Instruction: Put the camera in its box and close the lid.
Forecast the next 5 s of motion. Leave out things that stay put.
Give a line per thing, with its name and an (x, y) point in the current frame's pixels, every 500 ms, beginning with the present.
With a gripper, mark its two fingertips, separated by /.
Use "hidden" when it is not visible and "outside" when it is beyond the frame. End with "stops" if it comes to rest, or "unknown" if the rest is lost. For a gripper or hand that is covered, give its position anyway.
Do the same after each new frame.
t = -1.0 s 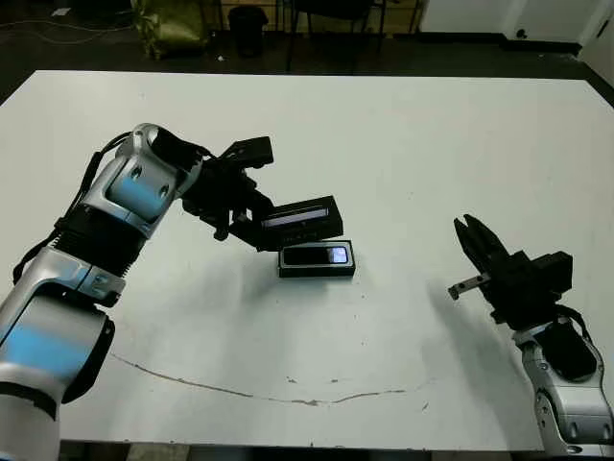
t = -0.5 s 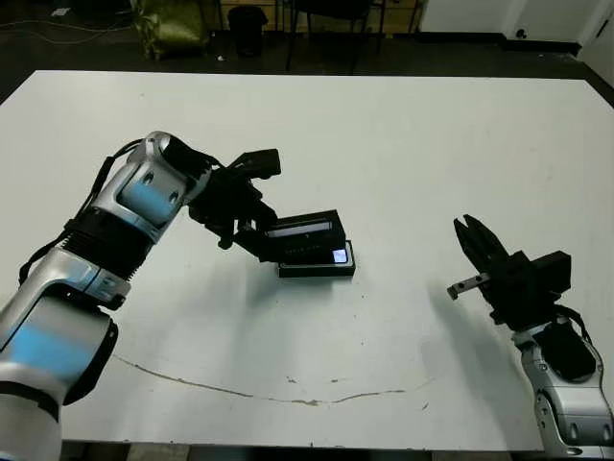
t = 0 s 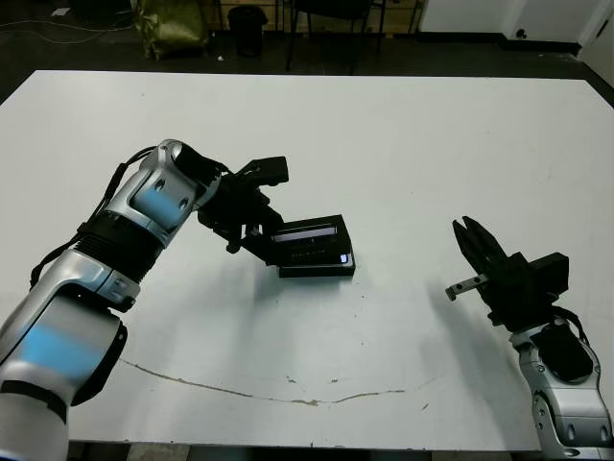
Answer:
black box lid with window: (310, 241) (311, 242) (313, 244) (315, 246) (317, 248) (319, 249) (319, 251) (321, 253) stops
left gripper: (286, 267)/(284, 230) (288, 268)/(286, 232) (290, 270)/(288, 233) (293, 272)/(291, 236) (296, 274)/(294, 238) (297, 275)/(296, 239) (298, 276)/(296, 240) (301, 278)/(299, 241) stops

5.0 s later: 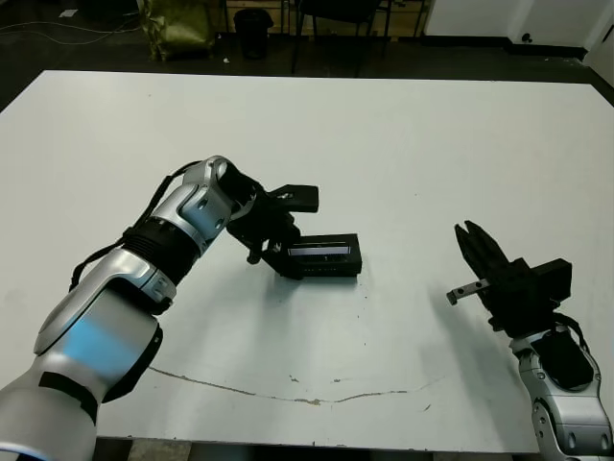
left gripper: (302, 279)/(301, 243) (304, 289)/(308, 240) (305, 299)/(315, 236) (301, 270)/(340, 204) (319, 267)/(361, 213) (362, 202)/(334, 175) (351, 215)/(332, 196) (340, 229)/(330, 218) (331, 244)/(327, 237) (329, 252)/(325, 245) (330, 251)/(325, 245)

